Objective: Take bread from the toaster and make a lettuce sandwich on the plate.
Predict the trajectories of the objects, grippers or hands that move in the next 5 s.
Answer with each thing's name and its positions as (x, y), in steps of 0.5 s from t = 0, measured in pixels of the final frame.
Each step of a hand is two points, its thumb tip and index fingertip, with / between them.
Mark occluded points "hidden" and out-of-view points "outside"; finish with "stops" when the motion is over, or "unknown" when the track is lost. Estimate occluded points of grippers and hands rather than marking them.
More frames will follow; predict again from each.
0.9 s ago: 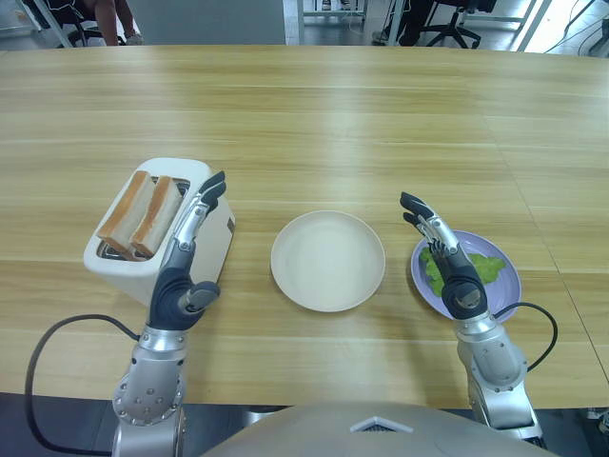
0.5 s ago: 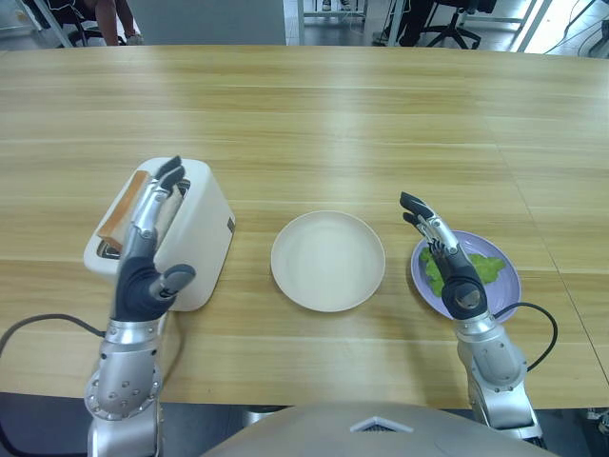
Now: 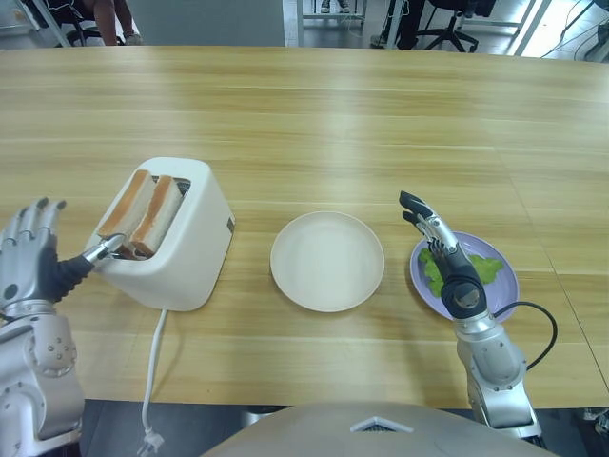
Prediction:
white bread slice: (134, 218) (142, 212) (207, 206) (273, 201) (316, 214) (327, 257) (333, 289) (324, 276) (322, 279) (321, 281) (320, 285)
white bread slice: (163, 224) (168, 220) (168, 220) (168, 220) (168, 220) (168, 220) (168, 220) (168, 220) (168, 220) (168, 220) (166, 204)
green lettuce leaf: (459, 269) (462, 272) (461, 270) (460, 269) (460, 268) (460, 268) (461, 268) (462, 270) (415, 243) (360, 234) (320, 255)
beige plate: (327, 261) (330, 261) (330, 261) (330, 261) (330, 265) (329, 275) (326, 284) (312, 288) stops
left robot hand: (123, 238)/(64, 203) (139, 239)/(108, 204) (201, 220)/(178, 188) (263, 201)/(248, 172) (304, 204)/(295, 179) (315, 240)/(307, 222) (325, 262)/(317, 244) (330, 225)/(320, 178) (240, 222)/(197, 163) (188, 231)/(130, 176) (182, 229)/(133, 195)
right robot hand: (463, 297)/(401, 194) (466, 294)/(403, 189) (453, 286)/(419, 200) (439, 277)/(434, 211) (437, 276)/(449, 224) (450, 285)/(462, 238) (465, 289)/(473, 251) (481, 274)/(475, 257) (441, 246)/(433, 224) (389, 235)/(380, 211) (345, 253)/(336, 223)

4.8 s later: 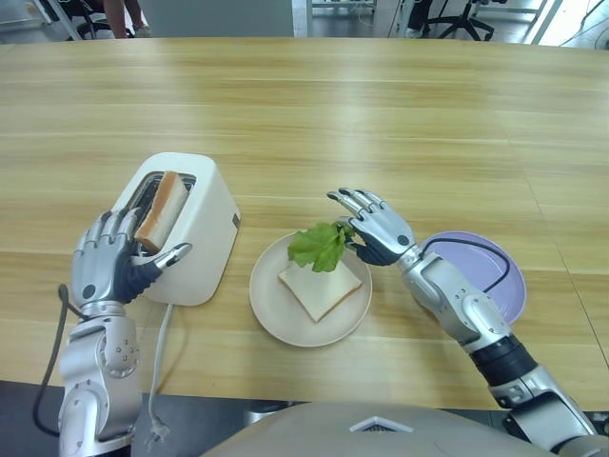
white bread slice: (321, 281) (320, 291) (319, 301) (318, 309) (318, 309) (317, 309) (316, 306) (315, 297) (314, 291) (314, 291) (321, 264)
white bread slice: (168, 220) (161, 181) (154, 142) (167, 132) (262, 238) (318, 300) (315, 296) (312, 288) (312, 284) (313, 284) (321, 256)
green lettuce leaf: (321, 246) (320, 269) (319, 292) (318, 310) (318, 310) (317, 308) (314, 303) (313, 294) (312, 289) (312, 289) (320, 262)
beige plate: (312, 288) (310, 297) (309, 305) (307, 311) (307, 311) (307, 310) (306, 308) (305, 301) (305, 296) (305, 296) (314, 266)
left robot hand: (190, 247)/(139, 209) (169, 203)/(125, 173) (148, 160)/(112, 136) (150, 142)/(123, 124) (247, 229)/(234, 213) (302, 279)/(299, 263) (294, 273)/(293, 257) (280, 244)/(275, 195) (277, 289)/(276, 256) (270, 366)/(277, 357) (275, 345)/(284, 334)
right robot hand: (346, 244)/(338, 221) (343, 266)/(334, 227) (340, 289)/(330, 234) (344, 317)/(327, 245) (378, 367)/(325, 278) (385, 398)/(317, 306) (353, 396)/(301, 327) (328, 374)/(299, 329) (340, 344)/(325, 333) (351, 362)/(341, 364) (345, 345)/(336, 339)

